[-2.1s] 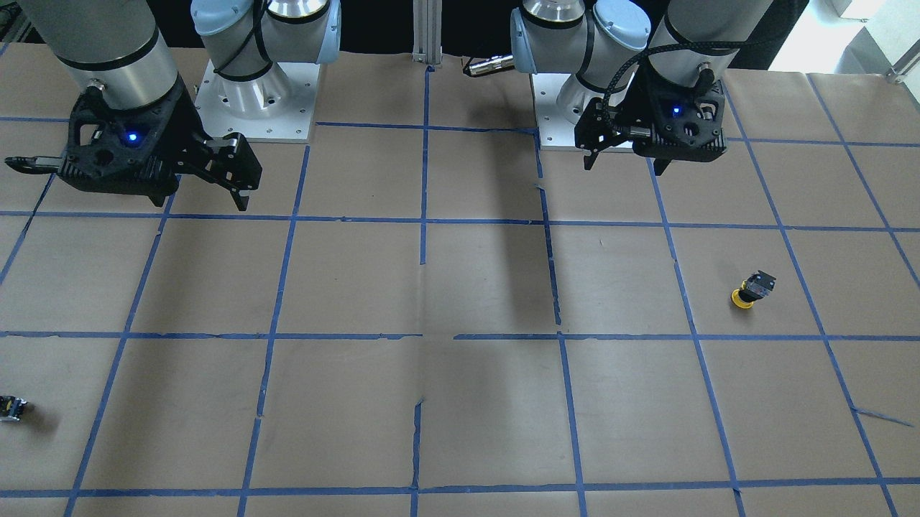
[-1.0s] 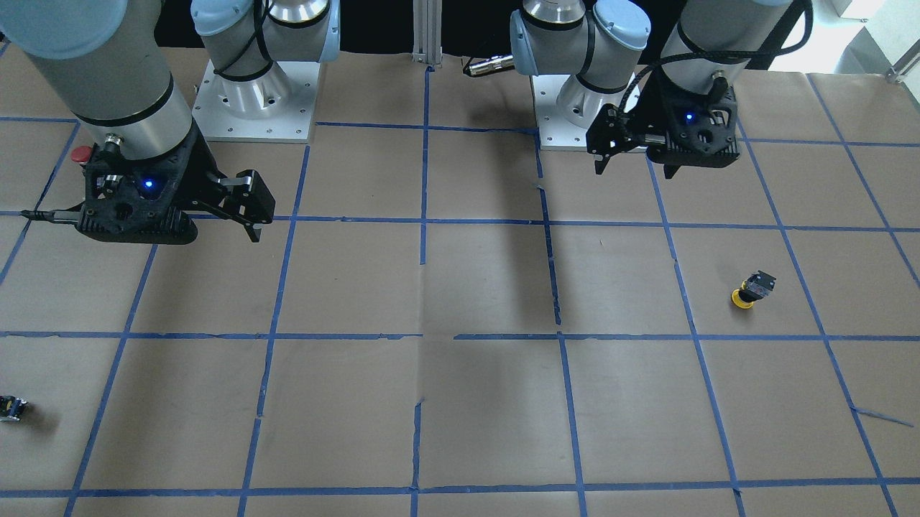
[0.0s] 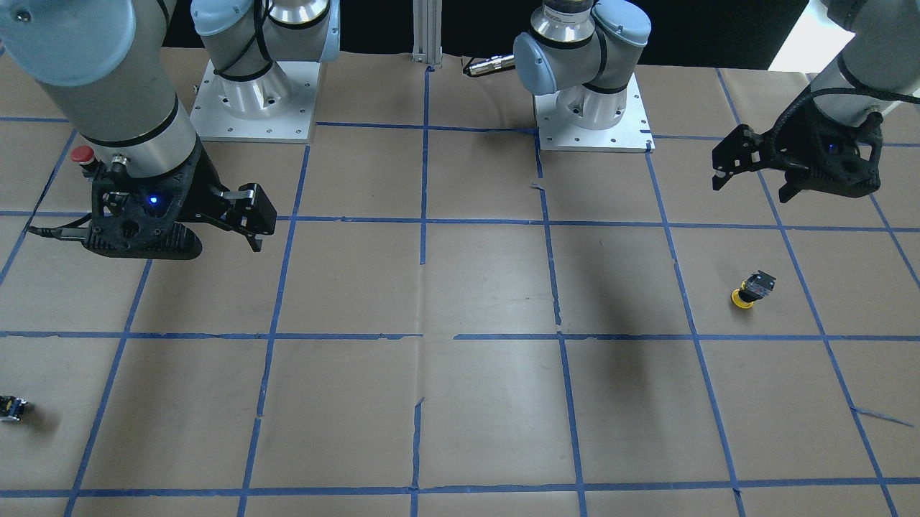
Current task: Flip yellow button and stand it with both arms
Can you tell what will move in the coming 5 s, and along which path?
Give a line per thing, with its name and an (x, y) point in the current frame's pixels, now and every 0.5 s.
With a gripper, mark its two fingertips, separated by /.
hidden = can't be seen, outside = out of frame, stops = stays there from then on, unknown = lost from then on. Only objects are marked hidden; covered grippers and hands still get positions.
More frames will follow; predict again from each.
yellow push button: (752, 290) (752, 290) (752, 290) (752, 290) (752, 290) (752, 290) (752, 290) (749, 286) (745, 280) (695, 270) (600, 255)
robot's left gripper: (777, 200)/(717, 188) (809, 241)/(752, 226) (827, 277)/(770, 259) (820, 285)/(766, 265) (802, 294)/(752, 273) (793, 297)/(745, 275) (787, 298)/(742, 276) (775, 295)/(745, 281) (768, 287)/(748, 278) (742, 261)/(721, 254) (636, 255)/(618, 249)
robot's right gripper: (256, 244)/(180, 242) (263, 229)/(187, 228) (259, 182)/(177, 181) (260, 171)/(177, 171) (264, 159)/(181, 159) (267, 148)/(185, 149) (268, 142)/(186, 143) (268, 140)/(188, 141) (266, 134)/(186, 134) (265, 124)/(187, 123) (264, 123)/(186, 121)

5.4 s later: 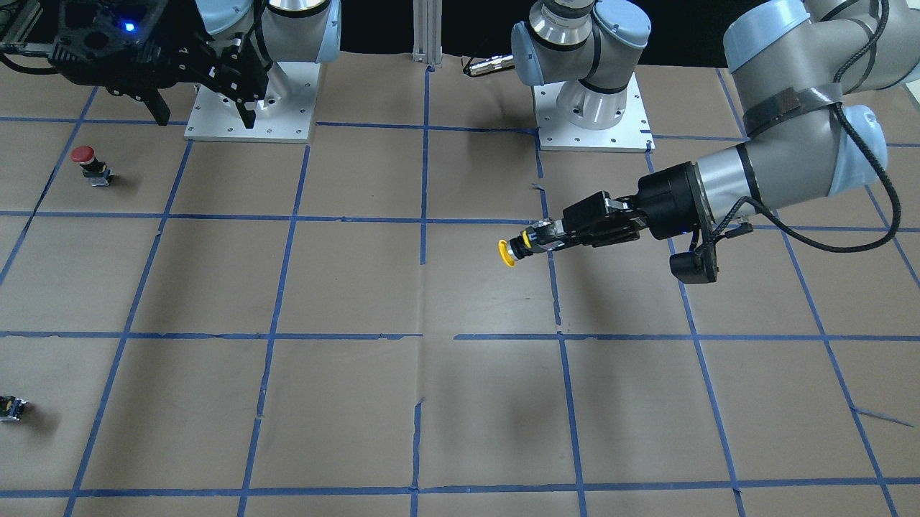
yellow push button: (526, 244) (458, 215) (407, 186) (379, 164) (366, 149) (362, 144) (362, 142) (354, 146) (311, 173) (257, 198) (163, 219)
robot's left gripper: (550, 243)/(538, 238) (481, 218)/(477, 212) (420, 187)/(421, 182) (386, 164)/(389, 161) (375, 151)/(379, 149) (375, 147)/(378, 146) (375, 146)/(380, 144) (375, 143)/(381, 141) (391, 146)/(395, 138) (476, 221)/(457, 218) (572, 258)/(535, 267)
robot's right gripper: (248, 124)/(170, 121) (231, 118)/(171, 119) (250, 88)/(229, 95) (289, 102)/(289, 114) (323, 134)/(319, 145) (334, 135)/(328, 147) (341, 137)/(337, 144) (340, 137)/(336, 143) (324, 145)/(320, 152) (244, 196)/(237, 199) (166, 220)/(146, 221)

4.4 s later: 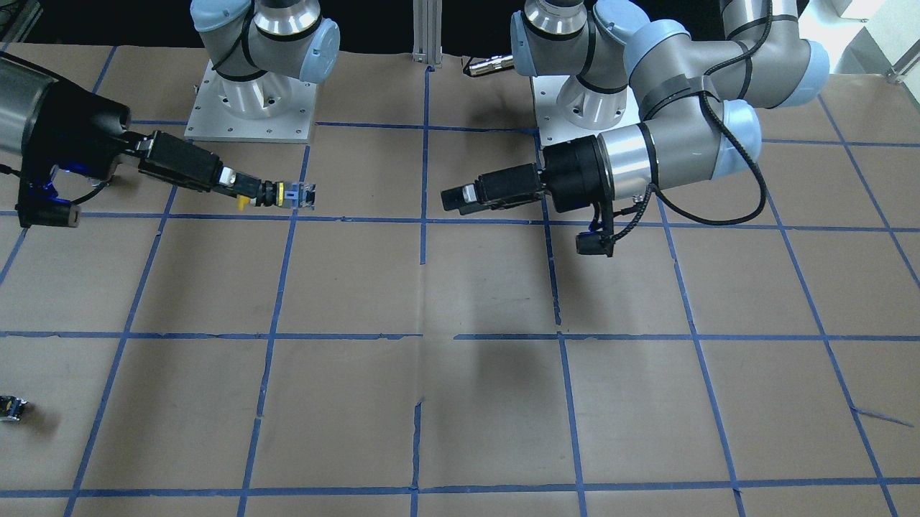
yellow push button: (277, 194) (184, 214) (104, 235) (57, 259) (45, 265) (52, 262) stops
robot's left gripper: (454, 204)/(439, 199) (552, 257)/(519, 265) (645, 217)/(590, 223) (665, 185)/(602, 187) (658, 181)/(594, 182) (660, 178)/(596, 179) (656, 179)/(592, 179) stops
robot's right gripper: (262, 186)/(256, 189) (187, 215)/(169, 216) (83, 226)/(59, 223) (38, 256)/(12, 254) (47, 262)/(21, 261) (53, 258)/(26, 257) (66, 258)/(9, 257) (45, 219)/outside (108, 140)/(34, 146) (216, 121)/(142, 119) (239, 132)/(157, 131)

